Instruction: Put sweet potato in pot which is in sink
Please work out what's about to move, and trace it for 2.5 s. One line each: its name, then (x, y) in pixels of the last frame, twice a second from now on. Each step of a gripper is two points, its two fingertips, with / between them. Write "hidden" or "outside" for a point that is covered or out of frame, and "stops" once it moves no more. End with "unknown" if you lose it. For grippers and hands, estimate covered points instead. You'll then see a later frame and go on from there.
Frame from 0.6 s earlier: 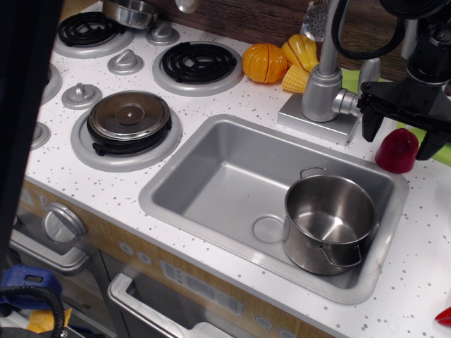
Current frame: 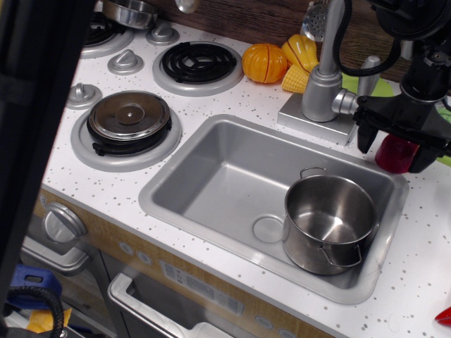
dark red toy sweet potato: (397, 151) (396, 151) (393, 152) (385, 152) (364, 150) (342, 181)
black robot gripper: (363, 152)/(414, 172) (372, 150)/(421, 170) (370, 151)/(415, 169) (364, 151)/(406, 168) (341, 147)/(386, 168) (317, 177)/(364, 199)

